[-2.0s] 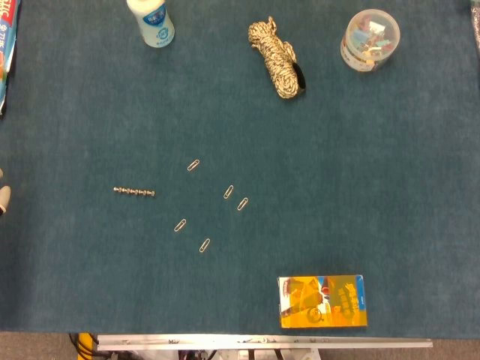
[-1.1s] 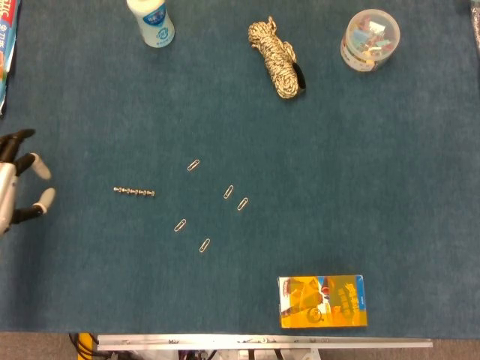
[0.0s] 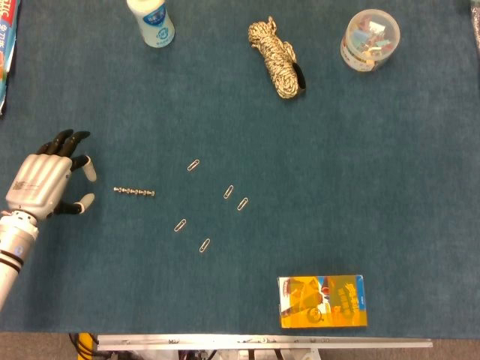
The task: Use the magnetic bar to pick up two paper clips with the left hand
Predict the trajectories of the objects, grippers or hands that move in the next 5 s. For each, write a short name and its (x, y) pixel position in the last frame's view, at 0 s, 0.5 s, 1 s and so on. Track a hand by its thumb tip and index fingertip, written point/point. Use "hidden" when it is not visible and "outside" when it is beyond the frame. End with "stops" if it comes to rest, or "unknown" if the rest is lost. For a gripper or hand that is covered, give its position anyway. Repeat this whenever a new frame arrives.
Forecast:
left robot hand: (92, 195)/(94, 179) (105, 197)/(107, 182) (119, 197)/(121, 182) (125, 196)/(127, 182) (127, 196)/(128, 183) (127, 196)/(129, 184) stops

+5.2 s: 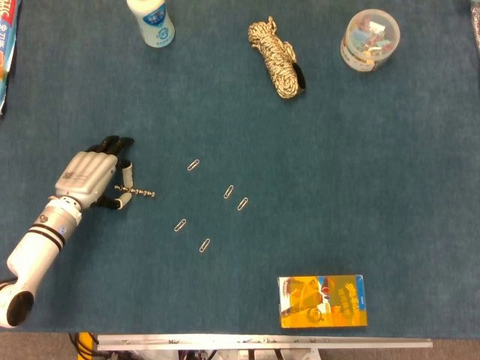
silver magnetic bar: (135, 191) (135, 194) (136, 190) (148, 177) (163, 166) (171, 161) (174, 159) (176, 163) (191, 180) (200, 188) (210, 191)
metal paper clip: (193, 165) (193, 165) (193, 165) (193, 165) (193, 165) (193, 165) (193, 165) (195, 168) (207, 185) (216, 193) (225, 197)
left robot hand: (130, 193)/(129, 187) (130, 196)/(129, 190) (131, 193)/(130, 186) (142, 180)/(142, 173) (157, 169)/(157, 161) (165, 163)/(164, 157) (168, 161)/(167, 155) (170, 165)/(170, 159) (185, 181)/(185, 175) (194, 190)/(193, 183) (203, 193)/(203, 186)

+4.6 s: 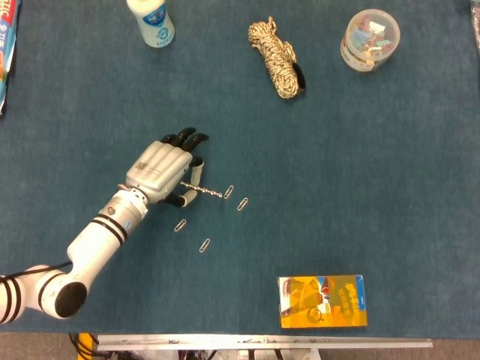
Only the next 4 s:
silver magnetic bar: (202, 189) (211, 192) (211, 191) (211, 191) (206, 193) (175, 185) (126, 176) (100, 181) (97, 185)
metal paper clip: (217, 194) (227, 197) (227, 196) (226, 196) (223, 198) (193, 188) (145, 175) (120, 183) (117, 188)
metal paper clip: (229, 192) (229, 192) (229, 192) (228, 192) (224, 195) (193, 184) (145, 172) (117, 180) (113, 186)
left robot hand: (195, 191)/(194, 184) (205, 193)/(205, 187) (205, 192)/(205, 186) (204, 192)/(204, 186) (200, 195)/(200, 188) (169, 188)/(168, 182) (121, 179)/(118, 173) (91, 181)/(93, 151) (56, 171)/(56, 126)

